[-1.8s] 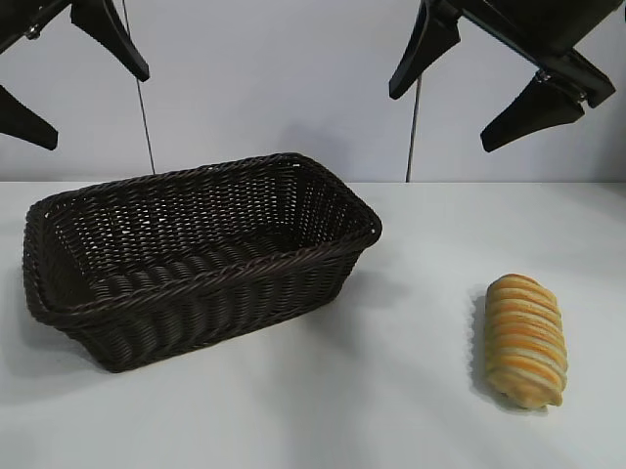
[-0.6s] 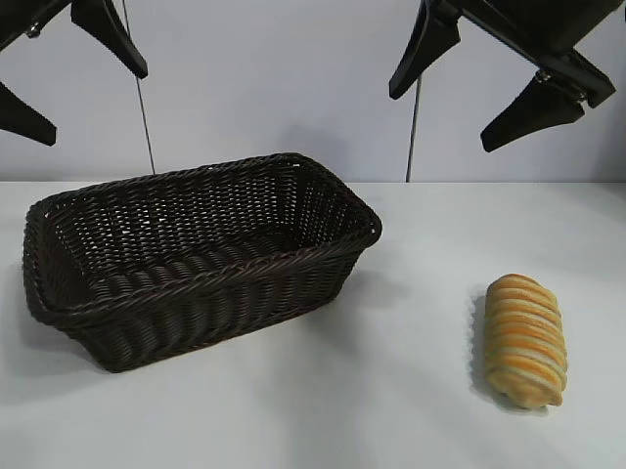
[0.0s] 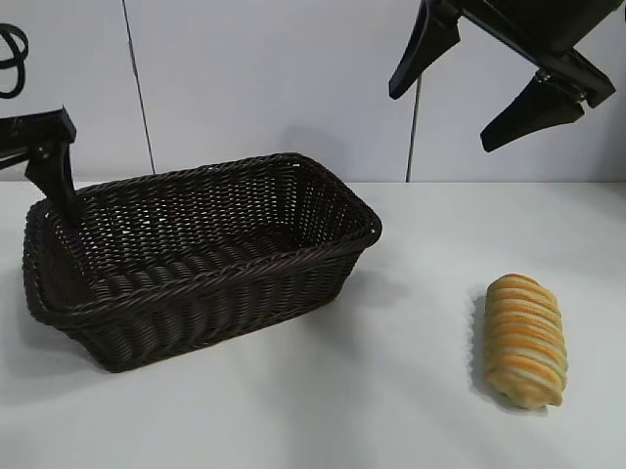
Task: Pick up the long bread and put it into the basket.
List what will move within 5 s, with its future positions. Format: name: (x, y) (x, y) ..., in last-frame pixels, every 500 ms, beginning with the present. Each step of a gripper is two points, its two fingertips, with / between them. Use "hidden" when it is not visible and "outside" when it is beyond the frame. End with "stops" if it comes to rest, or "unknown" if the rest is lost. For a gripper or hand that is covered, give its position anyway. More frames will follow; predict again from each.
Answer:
dark wicker basket: (200, 260) (200, 260) (214, 251) (240, 235) (267, 220) (273, 230) (274, 248) (275, 266) (275, 271) stops
left gripper: (0, 256)/(75, 228) (2, 297)/(96, 262) (30, 296)/(115, 263) (77, 261)/(131, 239) (125, 225)/(148, 216) (112, 189)/(149, 182) (82, 152)/(145, 145) (51, 115)/(141, 108) outside outside outside
right gripper: (392, 97)/(485, 149) (394, 99)/(487, 150) (394, 100)/(488, 150) (395, 100)/(489, 150) (395, 101)/(489, 150) (395, 101)/(489, 151) (396, 102)/(490, 151) (396, 102)/(490, 151) (397, 103)/(491, 152) (399, 106)/(493, 153) (400, 108)/(495, 155)

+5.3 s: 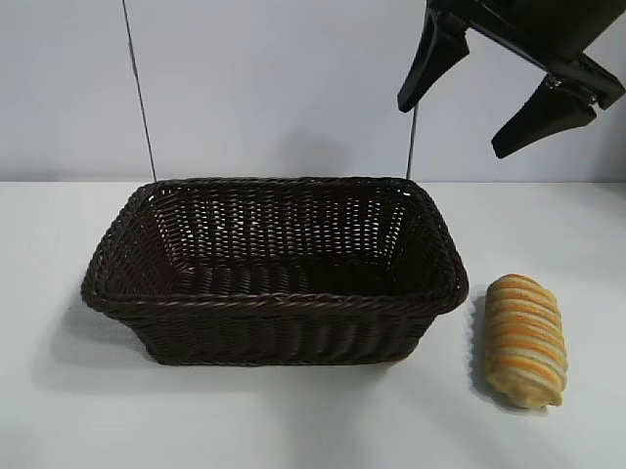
right gripper: (401, 110)/(496, 156) (402, 111)/(497, 156) (402, 112)/(497, 157) (402, 112)/(497, 157) (403, 113)/(498, 157) (409, 119)/(505, 161) (464, 174)/(572, 196) (511, 214)/(624, 223) (554, 254)/(624, 268) (499, 286)/(606, 311) (499, 306)/(569, 324)

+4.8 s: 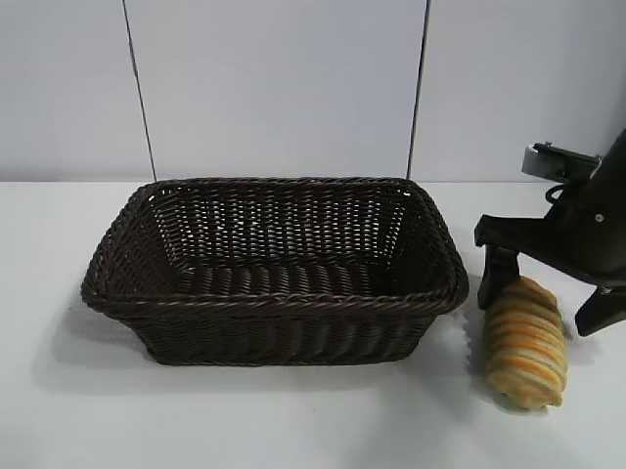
long striped bread: (525, 340) (533, 332) (567, 177) (503, 149) (425, 165) (361, 209) (295, 245) (213, 278) stops
right gripper: (483, 308)/(581, 334) (517, 304)/(556, 314) (550, 149)/(590, 157) (486, 120)/(523, 129) (404, 137)/(435, 136) (335, 188)/(360, 175) (303, 206)/(347, 184) (284, 194)/(362, 164) (319, 88)/(417, 83) (486, 76)/(585, 74) outside

